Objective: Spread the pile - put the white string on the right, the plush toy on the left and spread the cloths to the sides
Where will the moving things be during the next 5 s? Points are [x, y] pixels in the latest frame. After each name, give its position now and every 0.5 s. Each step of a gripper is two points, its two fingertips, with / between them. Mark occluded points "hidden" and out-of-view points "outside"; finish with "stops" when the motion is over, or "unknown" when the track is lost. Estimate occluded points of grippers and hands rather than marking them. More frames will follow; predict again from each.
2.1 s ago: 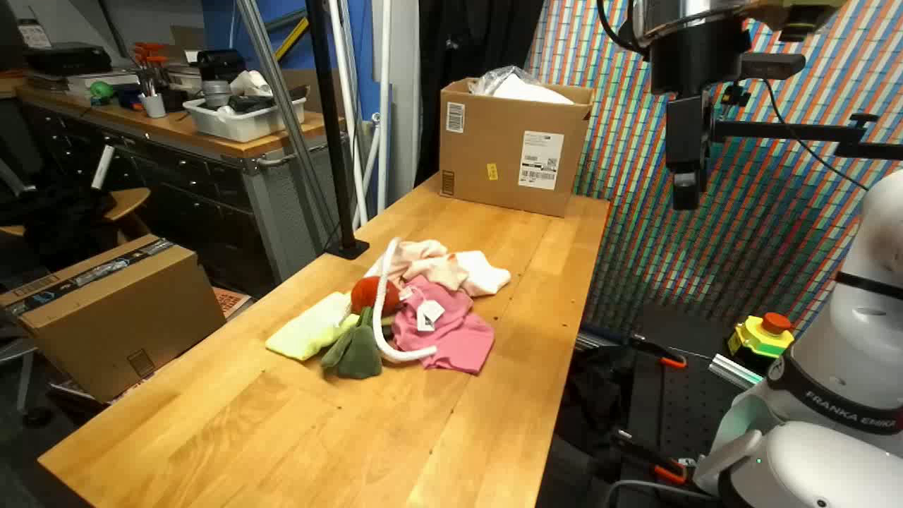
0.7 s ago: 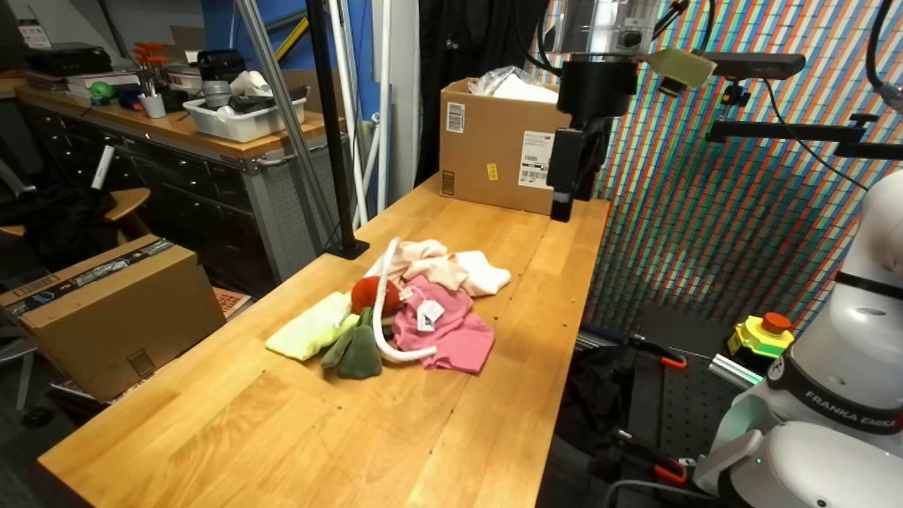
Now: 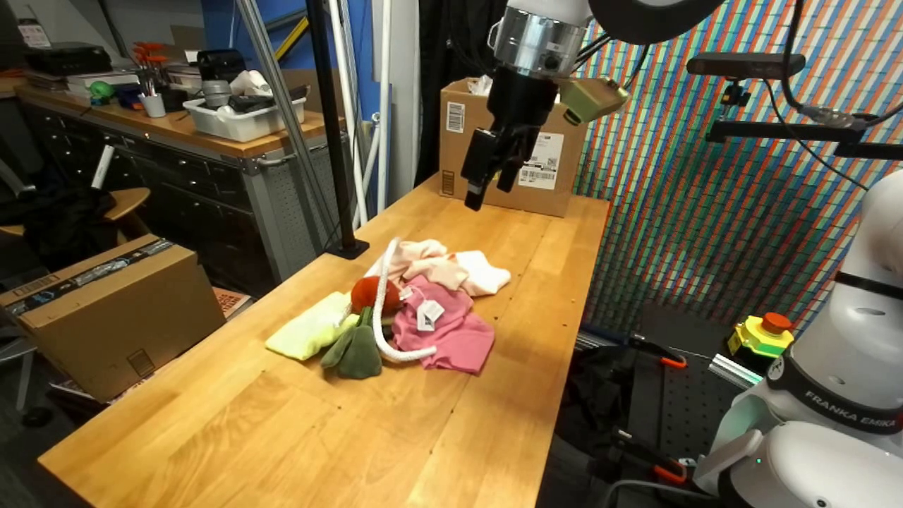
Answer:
gripper: [501, 188]/[473, 206] [469, 181]/[437, 196] [460, 184]/[426, 200] [443, 189]/[403, 197] [420, 204]/[372, 205] [415, 220]/[367, 219] [414, 234]/[366, 233] [414, 247]/[367, 246] [418, 249]/[372, 251] stops

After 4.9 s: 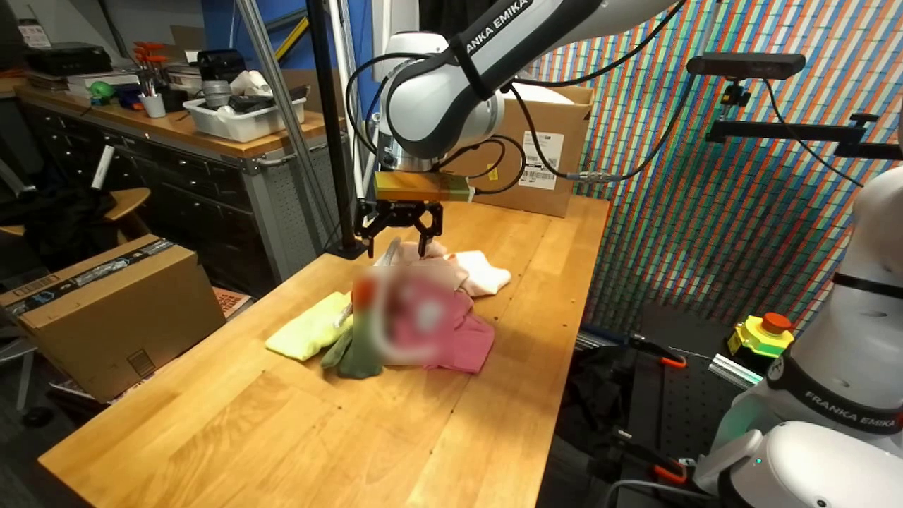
white string: [381, 305] [381, 305] [381, 305] [381, 305] [385, 305] [392, 305] [395, 299] [404, 280] [426, 247] [462, 215] [507, 198]
gripper: [419, 253]/[373, 255] [425, 262]/[378, 263] [427, 263]/[380, 263] [429, 256]/[381, 256] [424, 259]/[395, 259] [414, 261]/[409, 261] [415, 254]/[410, 254] [432, 230]/[427, 230] [461, 202]/[456, 202] [499, 167]/[495, 167] [532, 142]/[528, 142]

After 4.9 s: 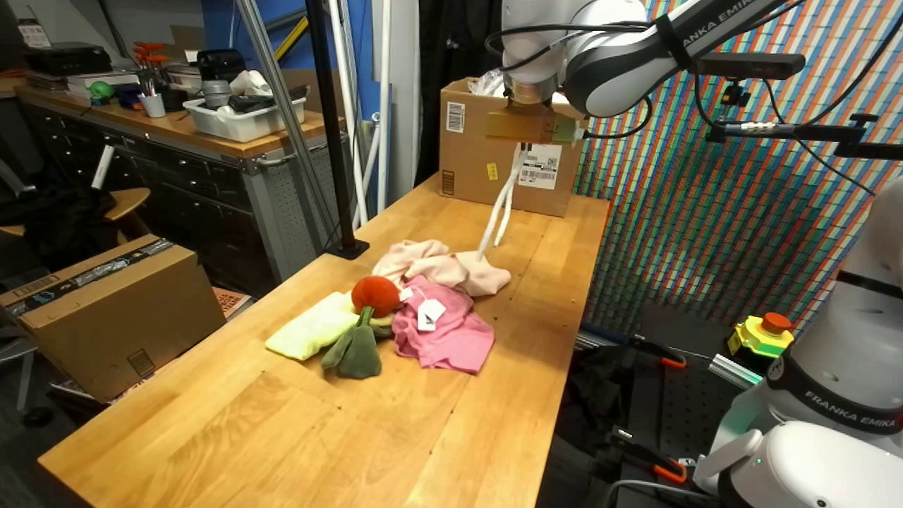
white string: [502, 200] [535, 179] [530, 184] [522, 191] [520, 206] [524, 226] stops
gripper: [528, 145]/[524, 145] [553, 127]/[549, 127] [561, 119]/[557, 118] [538, 129]/[533, 128] [551, 136]/[525, 134] [556, 144]/[517, 144] [530, 178]/[488, 183] [509, 211]/[468, 223] [492, 242]/[459, 265] [475, 254]/[449, 285] [441, 253]/[418, 288]

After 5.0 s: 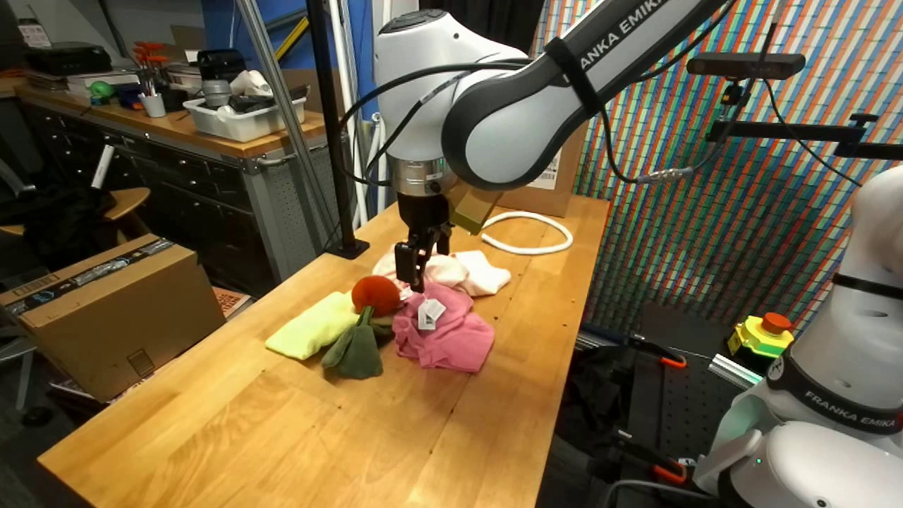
red plush radish with green leaves: [363, 327] [363, 327] [363, 327] [363, 327] [363, 327] [363, 327] [364, 325] [363, 323] [357, 323] [353, 318] [362, 303]
gripper: [441, 253]/[418, 288] [407, 251]/[385, 286] [385, 256]/[361, 289] [380, 264]/[353, 294] [384, 268]/[356, 297] [384, 272]/[356, 301] [381, 282]/[362, 302] [374, 293]/[370, 297] [369, 294]/[366, 297] [361, 286]/[357, 289] [363, 262]/[360, 265]

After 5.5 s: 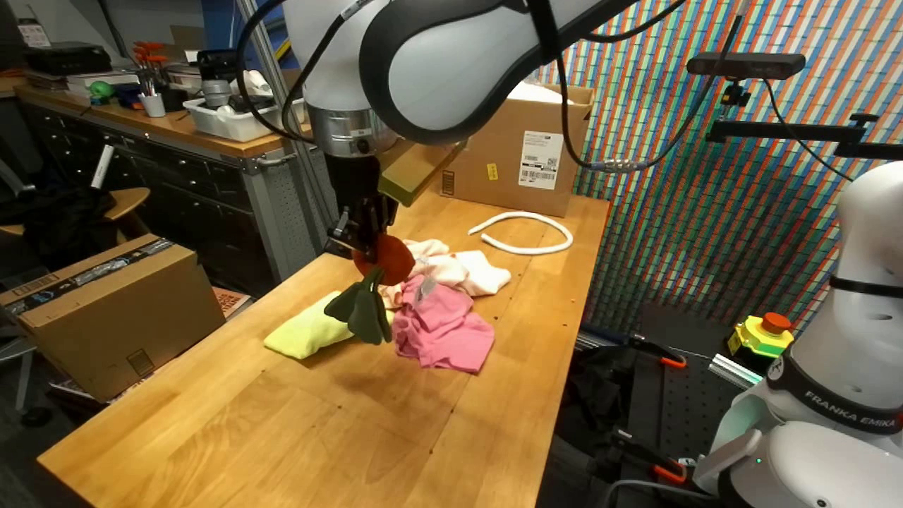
red plush radish with green leaves: [372, 286] [392, 332] [412, 380] [427, 441] [423, 485] [417, 499] [415, 506] [414, 507] [402, 505] [389, 505] [388, 507]
gripper: [377, 254]/[373, 258] [397, 295]/[394, 299] [411, 339]/[408, 344] [426, 399]/[424, 404] [421, 448]/[419, 454] [410, 487]/[407, 493] outside [418, 499]/outside [407, 475]/outside [387, 453]/outside [390, 390]/[364, 446]

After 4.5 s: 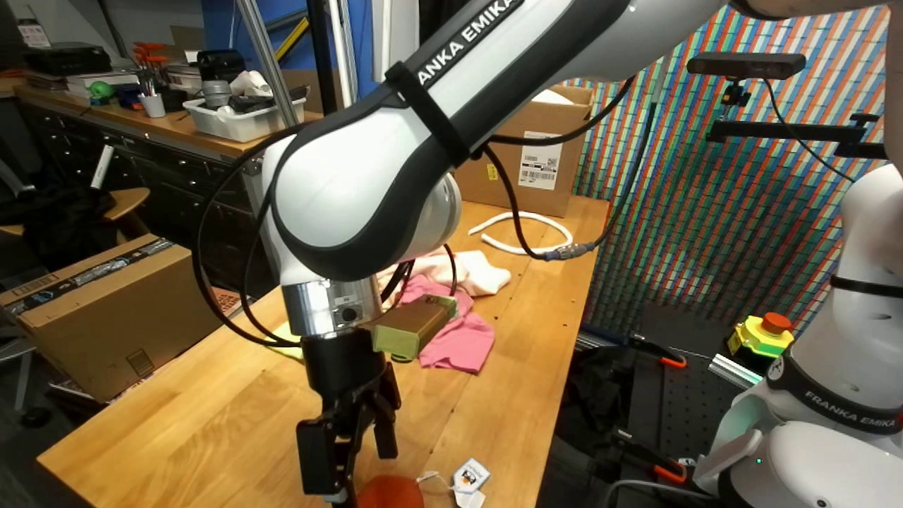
gripper: [388, 455]/outside [390, 395]/[363, 450] [386, 340]/[362, 390] [390, 270]/[362, 313] [415, 229]/[384, 264] [427, 220]/[396, 248] [428, 233]/[398, 258] [429, 243]/[402, 268] [430, 246]/[403, 271] stops

